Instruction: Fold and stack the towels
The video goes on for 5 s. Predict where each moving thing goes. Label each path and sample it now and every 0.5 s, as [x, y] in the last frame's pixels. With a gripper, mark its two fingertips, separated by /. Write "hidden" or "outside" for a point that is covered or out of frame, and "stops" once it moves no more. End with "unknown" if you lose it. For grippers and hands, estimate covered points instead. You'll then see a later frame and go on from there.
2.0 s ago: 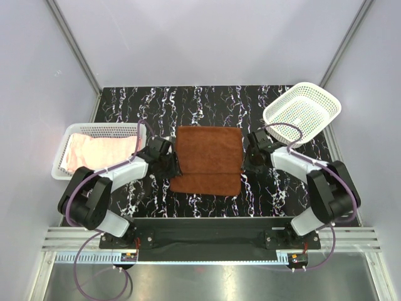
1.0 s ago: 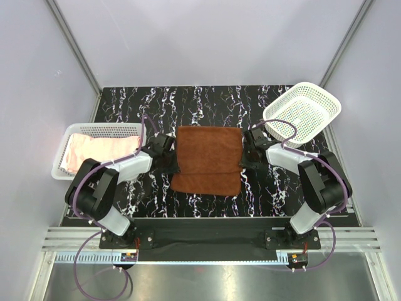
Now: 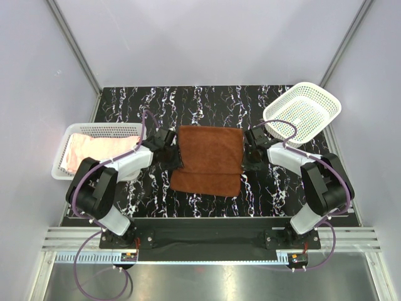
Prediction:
brown towel: [209, 161] [209, 161] [209, 161] [209, 161] [208, 162] [207, 168] [206, 169] [206, 171] [206, 172] stops
robot's left gripper: [178, 168]/[183, 167] [173, 169]/[181, 167] [176, 167]/[180, 166] [179, 165]/[179, 165] [179, 157]/[179, 157] [174, 175]/[174, 175] [168, 167]/[168, 167] [168, 188]/[168, 188] [169, 185]/[169, 185] [167, 187]/[167, 187] [166, 196]/[169, 195]
robot's right gripper: [243, 169]/[243, 169] [242, 170]/[242, 170] [242, 169]/[242, 169] [242, 170]/[242, 170] [238, 161]/[238, 161] [237, 182]/[237, 182] [239, 179]/[239, 179] [242, 191]/[242, 191] [242, 189]/[242, 189] [245, 187]/[245, 187] [244, 199]/[245, 199]

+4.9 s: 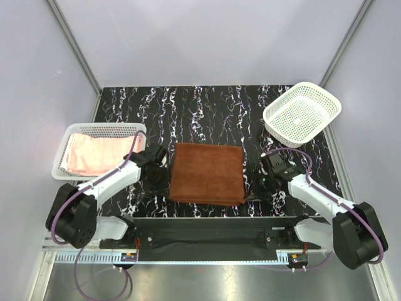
robot's left gripper: [167, 195]/[168, 195] [162, 178]/[170, 177] [185, 146]/[193, 147] [184, 140]/[185, 141] [185, 152]/[187, 153] [177, 140]/[183, 143] [173, 141]/[179, 145] [176, 140]/[182, 143] [175, 140]/[179, 143] [177, 143]/[180, 144] [179, 144]/[179, 144]
robot's right gripper: [244, 199]/[245, 199] [242, 193]/[245, 195] [234, 178]/[238, 179] [237, 146]/[239, 146] [239, 149]/[240, 149] [242, 148]/[247, 147] [239, 145]/[245, 143] [237, 150]/[243, 148] stops

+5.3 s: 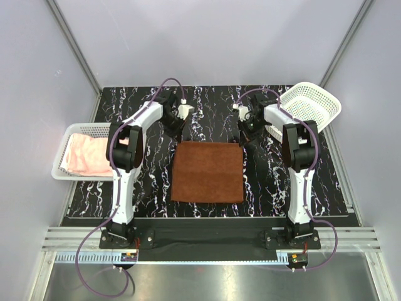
brown towel: [208, 172] [212, 148] [215, 117] [219, 149] [214, 167] [210, 154] [211, 148] [213, 153] [214, 158] stops
robot's left gripper: [180, 142]/[180, 142] [176, 115]/[176, 115] [172, 99]/[172, 99] [172, 131]/[172, 131] [175, 136]/[175, 136] [179, 123]/[179, 123] [177, 123]/[177, 123] [179, 131]/[179, 131] [180, 146]/[180, 146] [179, 154]/[179, 154] [178, 164]/[180, 165]
robot's right gripper: [241, 146]/[241, 146] [249, 117]/[249, 117] [256, 98]/[256, 98] [267, 129]/[267, 129] [246, 138]/[246, 138] [238, 121]/[238, 121] [243, 120]/[243, 120] [247, 129]/[247, 129] [250, 142]/[250, 142] [249, 151]/[249, 151] [247, 164]/[249, 164]

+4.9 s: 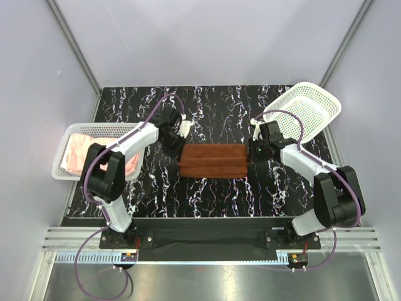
robot's left gripper: [179, 160]/[180, 161] [174, 161]/[181, 162] [176, 168]/[183, 169] [179, 169]/[183, 169] [178, 169]/[183, 169] [177, 166]/[184, 166] [178, 168]/[182, 167] [179, 169]/[179, 169] [177, 173]/[177, 173] [172, 175]/[177, 175] [177, 164]/[185, 164]
robot's right gripper: [247, 161]/[248, 161] [249, 165]/[254, 165] [244, 165]/[250, 167] [244, 166]/[249, 168] [245, 169]/[249, 170] [245, 169]/[249, 171] [245, 170]/[249, 172] [247, 171]/[247, 171] [247, 175]/[247, 175] [247, 177]/[251, 178] [239, 168]/[242, 169]

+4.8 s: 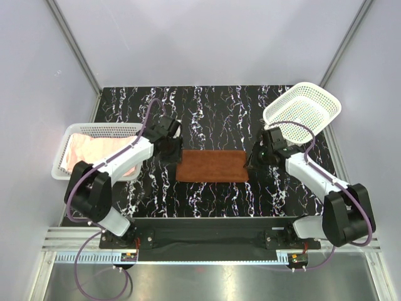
brown towel: [212, 166] [212, 166] [212, 166] [212, 166] [205, 166] [194, 166] [159, 155] [130, 148] [119, 151] [109, 153] [103, 155]
robot's left gripper: [174, 162]/[181, 162] [176, 167]/[185, 168] [173, 167]/[183, 166] [180, 166]/[188, 165] [183, 167]/[183, 167] [167, 156]/[167, 156] [125, 140]/[125, 140] [102, 133]/[102, 133] [81, 140]/[81, 140] [69, 147]/[80, 146] [93, 123]/[117, 117]
robot's right gripper: [244, 167]/[247, 168] [241, 174]/[243, 175] [240, 169]/[246, 171] [241, 166]/[252, 169] [241, 161]/[258, 165] [242, 160]/[259, 163] [243, 160]/[260, 163] [243, 160]/[261, 162] [242, 157]/[260, 158] [243, 153]/[260, 154] [244, 151]/[262, 152]

